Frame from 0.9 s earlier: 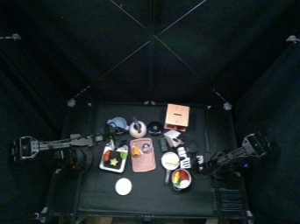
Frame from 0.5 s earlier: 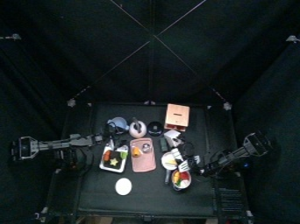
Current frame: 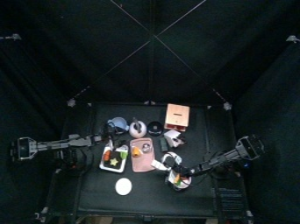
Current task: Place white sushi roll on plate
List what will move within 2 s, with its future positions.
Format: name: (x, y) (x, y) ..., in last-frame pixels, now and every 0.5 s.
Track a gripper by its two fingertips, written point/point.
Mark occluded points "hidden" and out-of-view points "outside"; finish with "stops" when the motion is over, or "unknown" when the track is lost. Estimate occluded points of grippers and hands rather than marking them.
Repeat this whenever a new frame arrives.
right gripper: (157, 172)/(160, 164) (145, 166)/(145, 155) (141, 164)/(141, 152) (140, 165)/(140, 153) (139, 162)/(141, 152)

